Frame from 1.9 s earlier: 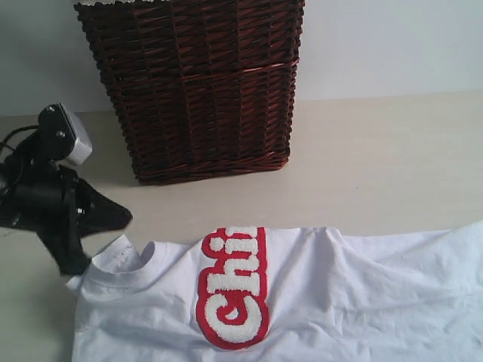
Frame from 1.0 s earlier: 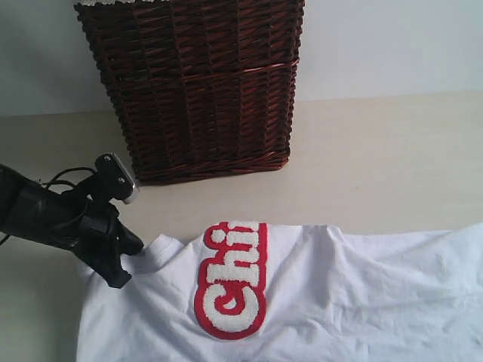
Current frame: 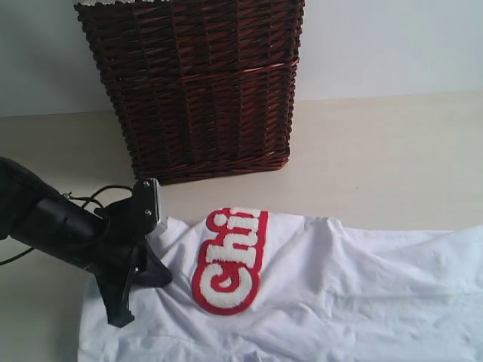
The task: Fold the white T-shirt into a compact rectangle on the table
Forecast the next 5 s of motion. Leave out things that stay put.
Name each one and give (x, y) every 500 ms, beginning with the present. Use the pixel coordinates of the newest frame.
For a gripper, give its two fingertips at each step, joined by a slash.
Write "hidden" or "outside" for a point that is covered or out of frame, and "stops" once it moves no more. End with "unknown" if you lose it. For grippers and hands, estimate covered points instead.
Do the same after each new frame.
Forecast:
white T-shirt with red lettering: (283, 296) (277, 288) (275, 285) (275, 285) (275, 285) (273, 286) (278, 281) (283, 274) stops
robot's left gripper: (166, 281)/(166, 281) (154, 229)/(154, 229) outside outside outside outside (150, 311)/(150, 316) (149, 211)/(150, 213) (126, 195)/(156, 225) (188, 219)/(202, 250) (179, 193)/(197, 223)

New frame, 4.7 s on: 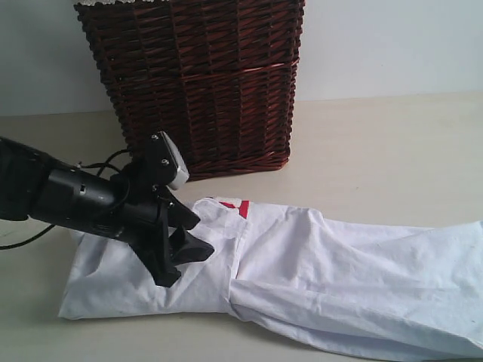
white T-shirt with red lettering: (282, 271) (282, 271) (282, 271) (282, 271) (282, 271) (282, 271) (280, 272) (271, 272) (261, 274) stops
robot's left gripper: (199, 227)/(212, 259) (146, 175)/(165, 204) (96, 166)/(124, 193) (32, 235)/(58, 240) (54, 251)/(97, 257) (75, 265)/(111, 271) (104, 255)/(106, 256) (46, 263)/(48, 264) (27, 241)/(69, 249) (36, 244)/(92, 255) (73, 257)/(111, 273)

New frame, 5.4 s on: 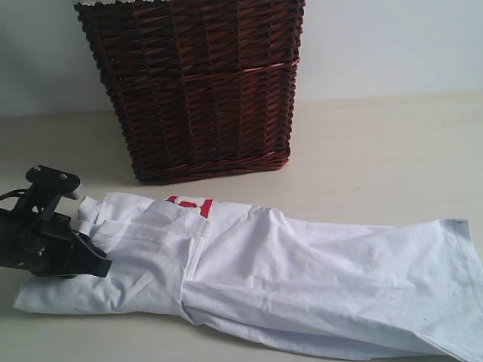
white T-shirt with red lettering: (261, 271) (206, 284) (204, 273) (159, 277) (136, 268) (153, 263) (184, 246) (226, 260) (257, 264) stops
robot's left gripper: (93, 260)/(103, 264) outside/(6, 307) (10, 251)/(21, 252) outside outside outside (109, 174)/(120, 173) (190, 196)/(201, 198) (259, 197)/(305, 202) (289, 177)/(345, 213) (223, 198)/(265, 241)

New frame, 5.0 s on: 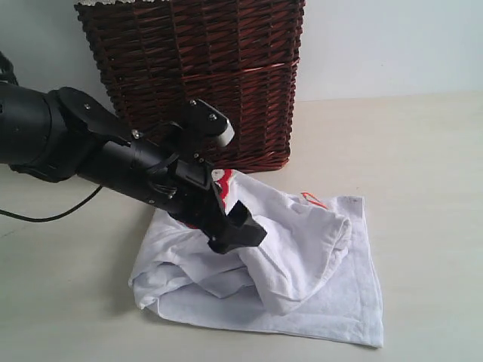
robot's left gripper: (223, 198)/(265, 241) (235, 272)/(263, 333) (220, 215)/(257, 273) outside outside outside outside outside outside stops

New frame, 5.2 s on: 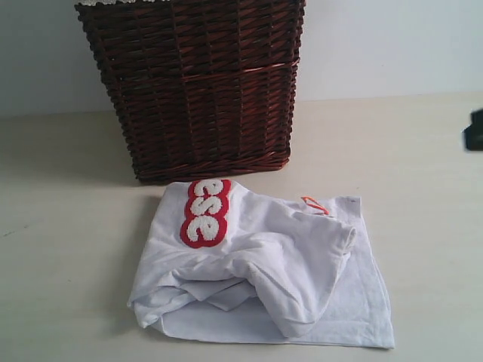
white T-shirt with red lettering: (260, 267) (260, 267) (260, 267) (259, 266) (257, 265) (257, 271) (257, 266) (254, 262) (255, 267) (259, 275) (290, 283)
robot's right gripper: (456, 147)/outside (342, 174)/(349, 171) (352, 248)/(355, 211) (321, 319)/(311, 271) (315, 302)/(313, 293) (309, 320)/(304, 298) (320, 301)/(319, 296) (316, 286)/(315, 280) (314, 298)/(314, 288) (319, 286)/(319, 282) (386, 278)/(384, 273)

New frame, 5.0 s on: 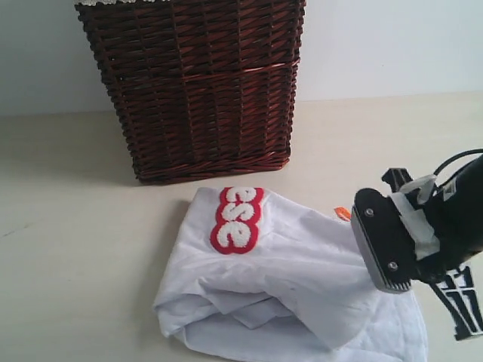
white T-shirt with red lettering: (290, 283) (325, 286) (337, 280) (361, 287) (360, 286) (359, 286) (320, 285) (286, 284) (275, 282) stops
robot's right gripper: (386, 278)/(384, 273) (409, 247)/(408, 243) (442, 220)/(442, 215) (471, 301)/(469, 266) (386, 247)/(391, 232) (423, 332)/(423, 332) (384, 282)/(384, 282) (315, 233)/(316, 233) outside outside outside

